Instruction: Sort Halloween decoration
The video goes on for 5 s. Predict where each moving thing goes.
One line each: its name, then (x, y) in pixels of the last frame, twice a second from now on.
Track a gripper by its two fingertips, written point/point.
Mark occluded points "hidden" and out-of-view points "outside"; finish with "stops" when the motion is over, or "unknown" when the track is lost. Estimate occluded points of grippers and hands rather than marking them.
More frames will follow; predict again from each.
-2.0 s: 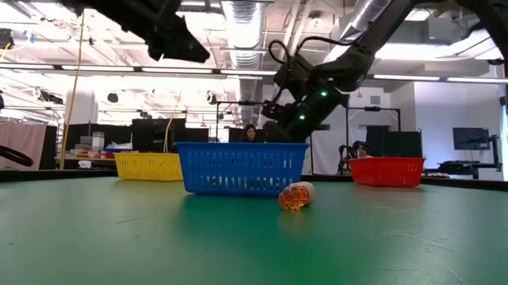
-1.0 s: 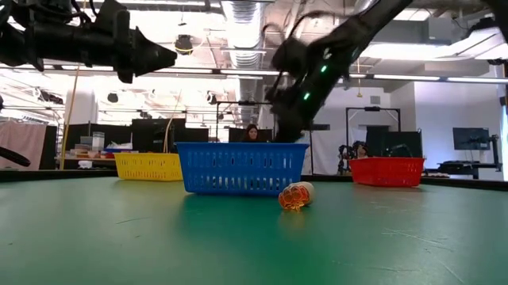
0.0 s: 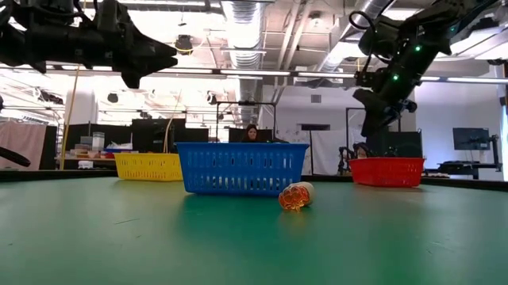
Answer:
translucent orange pumpkin: hidden hidden hidden hidden hidden hidden (390, 135) (291, 141) (192, 147) hidden hidden
robot's left gripper: (177, 59)/(177, 52) (177, 68)/(176, 60) (175, 74)/(173, 68) (174, 69)/(170, 62) (174, 69)/(170, 62) (174, 69)/(170, 62) (174, 69)/(170, 62) (174, 71)/(170, 64) (175, 73)/(171, 68) (175, 78)/(172, 73) (217, 107)/(216, 104)
robot's right gripper: (362, 133)/(366, 133) (362, 99)/(358, 107) outside outside outside outside (313, 114)/(315, 123) (198, 108)/(202, 112) (174, 128)/(180, 132) (217, 95)/(221, 104) (327, 67)/(320, 82)

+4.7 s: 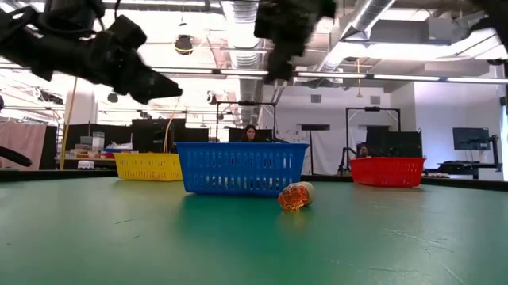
robot's left gripper: (180, 90)/(177, 85) (231, 133)/(231, 134) (242, 130)/(244, 129) (207, 121)/(206, 112) (155, 95)/(144, 87) (41, 125)/(12, 108) outside outside outside outside (170, 62)/(170, 62)
robot's right gripper: (265, 69)/(263, 82) (352, 80)/(344, 95) (406, 145)/(391, 154) (394, 123)/(376, 132) (373, 113)/(338, 124) (323, 139)/(285, 146) (282, 156)/(261, 153) (257, 97)/(241, 104) (266, 101)/(251, 115) (418, 71)/(389, 101) (489, 86)/(475, 91)

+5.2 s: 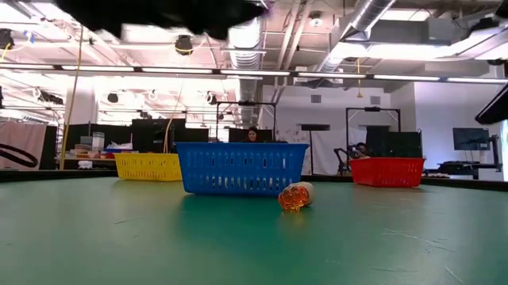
translucent orange pumpkin: (294, 198) (294, 198) (294, 198) (294, 198) (294, 198) (288, 196) (270, 198) (251, 203) (250, 203) hidden hidden
blue plastic basket: (242, 169) (242, 169) (242, 169) (242, 169) (242, 169) (242, 169) (242, 169) (242, 169) (243, 161) (244, 155) (246, 159)
small purple decoration: (266, 10) (349, 95) hidden hidden hidden hidden hidden hidden hidden hidden hidden
robot's left gripper: (261, 9)/(261, 9) (358, 101)/(358, 101) (374, 136)/(376, 135) (343, 122)/(347, 114) (244, 30)/(244, 29) (171, 15)/(171, 15) (138, 4)/(137, 2) (137, 2)/(136, 0) (137, 1)/outside outside outside
robot's right gripper: (485, 115)/(479, 116) (472, 122)/(469, 122) (474, 123)/(469, 122) (478, 122)/(471, 124) (363, 44)/(350, 64) (309, 149)/(296, 157) (290, 214)/(279, 198) (260, 179)/(257, 174) (245, 176)/(243, 176) (248, 212)/(246, 205) (243, 208)/(243, 204)

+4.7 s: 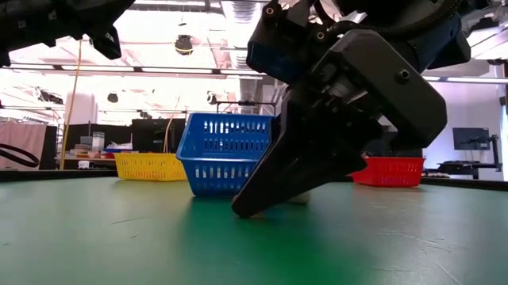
blue plastic basket: (244, 154) (247, 162) (249, 169) stops
robot's left gripper: outside outside outside outside (138, 12)/(137, 10) (139, 17)/(138, 15) (139, 19)/(139, 17) stops
robot's right gripper: (246, 210)/(245, 204) (237, 194)/(237, 192) (167, 68)/(171, 72) (160, 100)/(164, 102) (164, 121)/(173, 125) (259, 39)/(258, 63) (365, 36)/(359, 80) (307, 157)/(322, 162) (285, 166)/(304, 172) (282, 196)/(300, 198) (272, 121)/(279, 129)

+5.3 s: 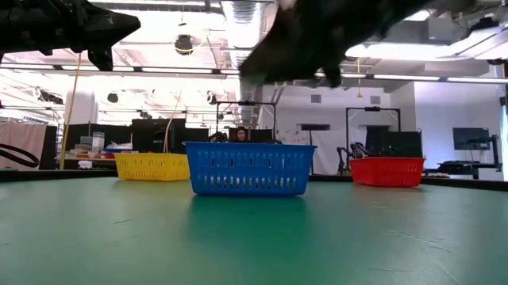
robot's left gripper: (140, 22)/(139, 21) (140, 23)/(140, 22) (157, 114)/(157, 113) (165, 157)/(165, 157) (190, 142)/(190, 142) (167, 60)/(167, 60) (142, 63)/(142, 63) (141, 87)/(141, 87) (140, 93)/(140, 93) stops
robot's right gripper: (246, 68)/(254, 76) (238, 103)/(251, 115) (297, 40)/(301, 51) (316, 45)/(317, 52) (329, 30)/(329, 37) (344, 38)/(344, 39) (379, 86)/(379, 86) (390, 95)/(390, 95) stops

